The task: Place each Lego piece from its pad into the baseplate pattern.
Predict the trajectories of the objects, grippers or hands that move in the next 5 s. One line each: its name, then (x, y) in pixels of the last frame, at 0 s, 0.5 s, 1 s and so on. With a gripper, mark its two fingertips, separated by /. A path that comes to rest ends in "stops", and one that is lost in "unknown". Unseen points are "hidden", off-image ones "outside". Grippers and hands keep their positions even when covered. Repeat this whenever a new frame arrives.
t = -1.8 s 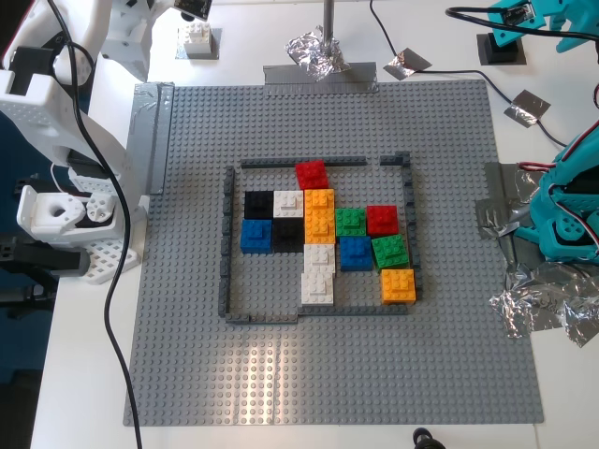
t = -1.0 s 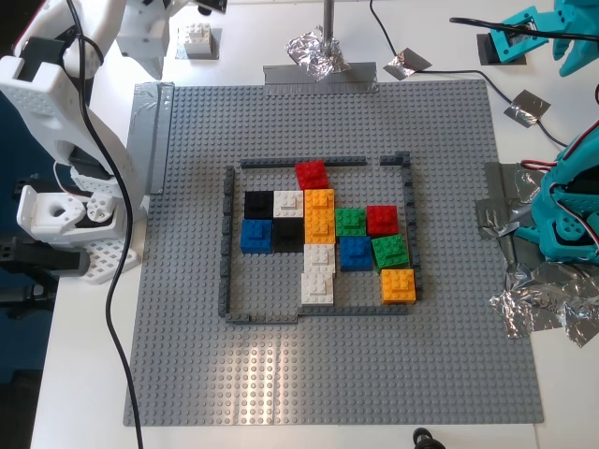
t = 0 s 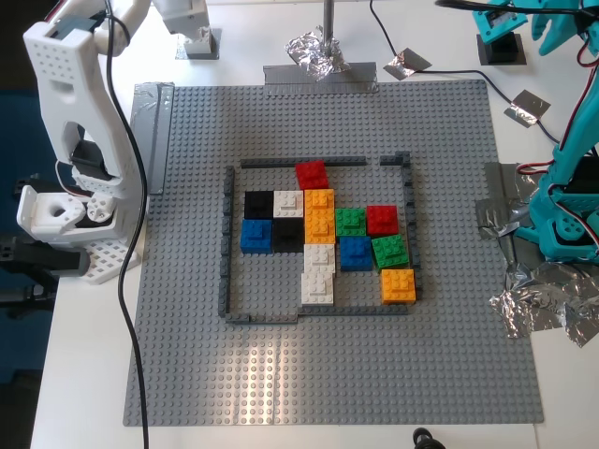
white Lego brick: (197, 38) (197, 38) (198, 37) (200, 34) (195, 22) (213, 62) (231, 101) (246, 134) (256, 156) (254, 166) (252, 174)
black Lego brick: (502, 48) (502, 48) (502, 48) (502, 48) (501, 59) (485, 58) (468, 58) (447, 77) (417, 125) (405, 191) (395, 247)
left gripper: (201, 41)/(197, 22) (201, 37)/(197, 22) (198, 38)/(197, 25) (200, 35)/(198, 22) (195, 24)/(194, 11) (210, 63)/(214, 52) (225, 101)/(235, 93) (238, 133)/(252, 127) (249, 153)/(263, 151) (246, 164)/(268, 160) (243, 171)/(273, 164)
right gripper: (542, 54)/(535, 39) (520, 49)/(511, 22) (513, 50)/(504, 23) (508, 51)/(502, 33) (506, 57)/(501, 44) (491, 57)/(484, 45) (475, 57)/(467, 45) (454, 76)/(444, 66) (424, 123)/(411, 117) (413, 188)/(398, 184) (402, 243)/(387, 242)

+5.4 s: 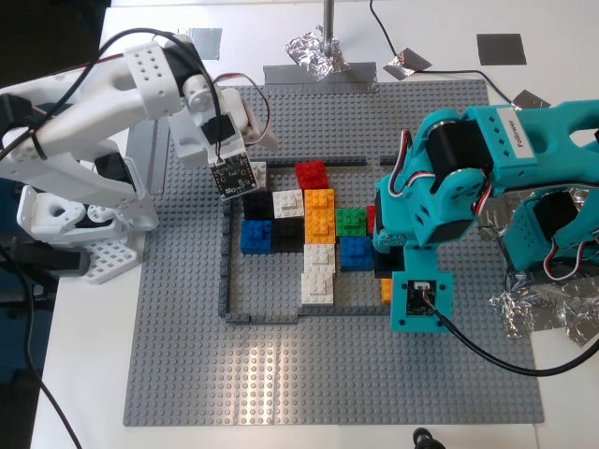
black Lego brick: (390, 261) (379, 273) (369, 281) (361, 284) stops
left gripper: (236, 166)/(276, 149) (207, 134)/(225, 117) (185, 91)/(191, 77) (165, 64)/(165, 50) (162, 56)/(160, 42) (160, 51)/(158, 36) (160, 56)/(158, 42) (159, 61)/(158, 46) (157, 63)/(156, 48) stops
right gripper: (398, 256)/(383, 256) (386, 268)/(371, 269) (376, 276)/(361, 277) (368, 279)/(353, 281) (367, 280)/(350, 282) (368, 280)/(348, 282) (367, 269)/(345, 270) (374, 204)/(354, 200) (408, 121)/(396, 107) (471, 70)/(464, 50) (515, 51)/(511, 30)

